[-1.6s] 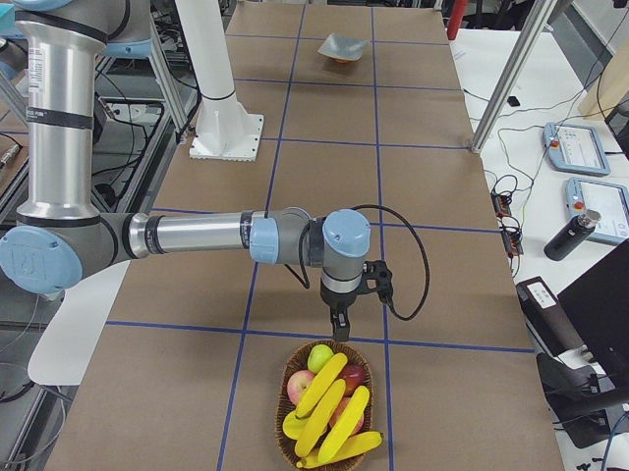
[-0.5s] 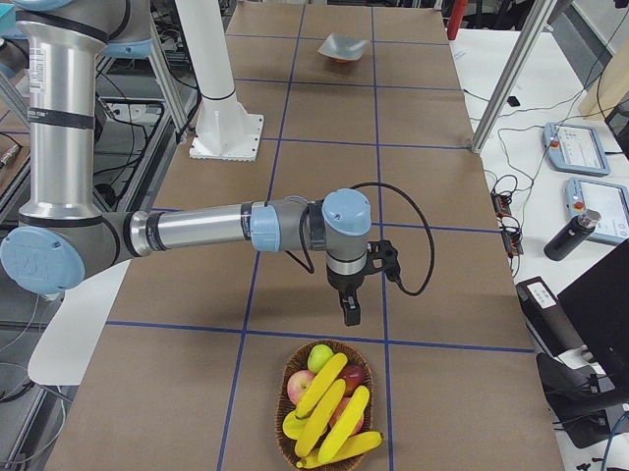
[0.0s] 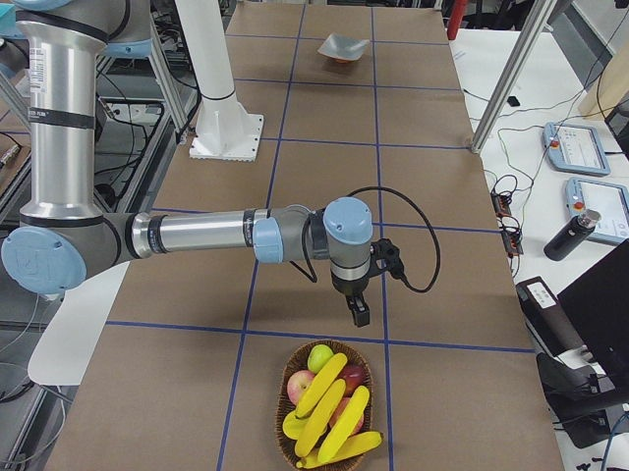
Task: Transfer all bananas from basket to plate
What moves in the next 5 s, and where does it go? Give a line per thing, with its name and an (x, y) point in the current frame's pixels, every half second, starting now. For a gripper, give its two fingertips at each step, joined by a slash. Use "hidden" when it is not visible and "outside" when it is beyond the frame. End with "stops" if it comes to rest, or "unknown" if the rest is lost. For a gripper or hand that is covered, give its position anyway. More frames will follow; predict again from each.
yellow banana: (320, 384) (320, 384) (320, 385) (319, 385) (318, 384) (317, 378) (332, 366) (350, 323) (367, 280) (379, 235) (379, 183)
yellow banana: (320, 417) (320, 417) (320, 417) (320, 417) (319, 417) (318, 414) (324, 407) (325, 405) stops
yellow banana: (345, 424) (345, 424) (345, 424) (345, 424) (345, 424) (346, 423) (351, 418) (353, 417) stops
wicker fruit basket: (324, 407) (324, 407) (324, 407) (324, 407) (324, 407) (325, 407) (331, 402) (333, 401) stops
robot's right gripper: (345, 288)/(358, 321) (333, 318)/(356, 346) (324, 341)/(350, 367) (322, 354)/(346, 379) (322, 353)/(343, 376) (328, 357)/(340, 370) (344, 345)/(355, 356) (365, 324)/(376, 335) (382, 276)/(392, 287) (399, 223)/(405, 236) (398, 159)/(399, 171)

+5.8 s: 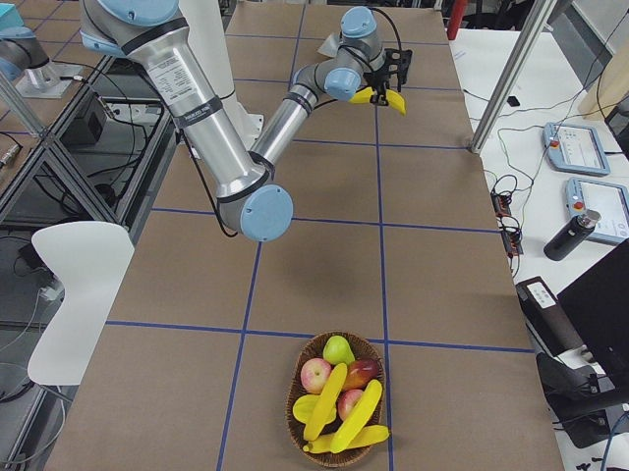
yellow banana: (379, 97) (373, 79) (366, 65) (359, 56) (356, 53) (355, 53) (353, 52) (350, 47) (346, 40) stops
robot's left gripper: (386, 3)/(383, 0) (368, 36)/(361, 30) (351, 47)/(342, 38) (338, 52)/(327, 43) (333, 55)/(323, 45) (328, 53)/(324, 49) (328, 53)/(324, 49) (326, 54)/(323, 51) (333, 44)/(330, 43) (332, 36)/(329, 37) (335, 38)/(332, 40)
robot's right gripper: (389, 95)/(386, 106) (380, 68)/(376, 79) (369, 59)/(366, 70) (360, 49)/(358, 61) (356, 45)/(354, 57) (355, 45)/(353, 57) (359, 34)/(356, 60) (369, 52)/(366, 79) (379, 102)/(377, 128) (384, 147)/(385, 171) (386, 196)/(395, 221)

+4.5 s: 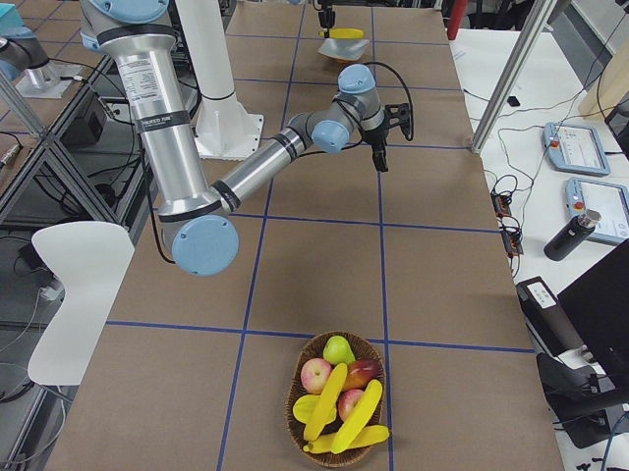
yellow banana: (342, 33) (344, 38) (344, 41) (344, 45) stops
yellow banana: (325, 401) (325, 401) (325, 401) (325, 401) (325, 401) (325, 401) (325, 401) (328, 402) (330, 402) (338, 386) (361, 336)
robot's left gripper: (332, 36)/(329, 37) (335, 38)/(332, 40) (337, 41)/(334, 44) (344, 34)/(336, 41) (357, 21)/(349, 25) stops
robot's right gripper: (384, 145)/(385, 169) (386, 194)/(394, 218) (390, 235)/(405, 261) (391, 266)/(409, 294) (378, 297)/(401, 325) (336, 337)/(363, 362) (324, 363)/(354, 386) (322, 377)/(349, 399) (323, 385)/(342, 401) (341, 381)/(354, 392) (377, 349)/(390, 362)

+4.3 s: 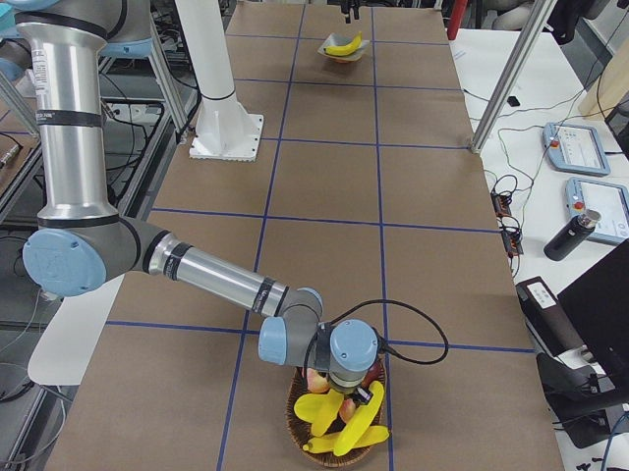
yellow banana: (331, 402) (354, 352) (376, 302) (398, 251) (388, 197) (378, 143) (368, 90) (360, 79) (351, 69) (343, 59) (345, 57)
robot's left gripper: (359, 18)/(351, 22) (359, 18)/(351, 22) (362, 18)/(354, 22) (370, 20)/(363, 22) (372, 35)/(367, 33) (359, 53)/(351, 48) (348, 64)/(337, 56) (337, 66)/(324, 57) (331, 66)/(317, 56) (329, 65)/(318, 56) (326, 64)/(320, 59)
robot's right gripper: (334, 384)/(347, 395) (365, 362)/(378, 374) (399, 310)/(409, 324) (402, 241)/(408, 254) (397, 173)/(399, 185) (386, 118)/(386, 130) (366, 85)/(364, 97) (353, 69)/(352, 81) (343, 59)/(342, 71) (340, 54)/(338, 66) (339, 49)/(338, 62)

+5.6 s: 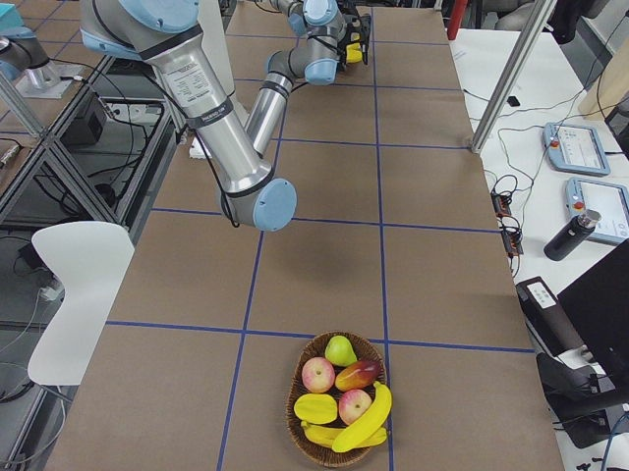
robot's left gripper: (327, 65)/(321, 60) (326, 65)/(322, 62) (336, 52)/(334, 51) (341, 46)/(340, 47) (346, 47)/(345, 51) (348, 46)/(346, 52) (355, 33)/(351, 41) (360, 26)/(355, 32) stops
robot's right gripper: (348, 37)/(346, 66) (366, 74)/(363, 101) (376, 127)/(375, 152) (377, 178)/(380, 204) (376, 215)/(384, 244) (378, 226)/(388, 255) (379, 235)/(389, 265) (377, 284)/(395, 315) (376, 346)/(398, 382) (365, 385)/(383, 424) (364, 400)/(380, 442)

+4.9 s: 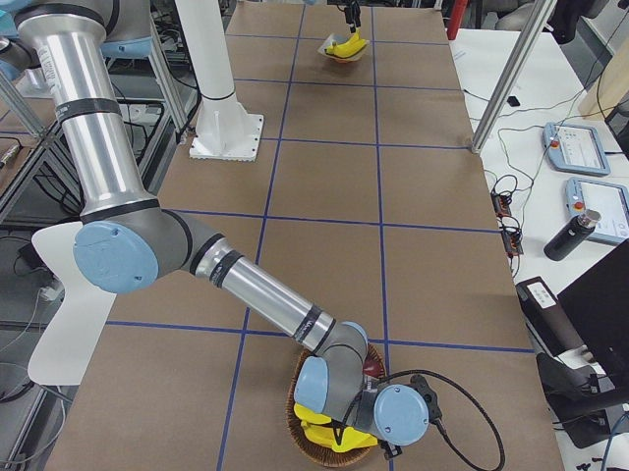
yellow banana: (367, 420) (367, 420) (367, 420) (369, 419) (375, 408) (392, 362) (408, 317) (416, 262) (414, 199) (406, 154) (394, 121)
robot's left gripper: (361, 25)/(356, 31) (361, 24)/(356, 30) (361, 24)/(356, 30) (361, 24)/(356, 30) (361, 25)/(356, 30) (361, 25)/(356, 30) (364, 29)/(359, 33) (358, 47)/(354, 48) (352, 58)/(347, 56) (346, 64)/(341, 60) (341, 66)/(335, 61)
robot's right gripper: (365, 398)/(382, 439) (359, 404)/(374, 446) (355, 410)/(369, 448) (360, 417)/(369, 442) (371, 411)/(380, 431) (392, 376)/(400, 396) (414, 317)/(419, 337) (421, 253)/(423, 271) (414, 189)/(412, 206) (408, 142)/(404, 157) (394, 106)/(388, 119)

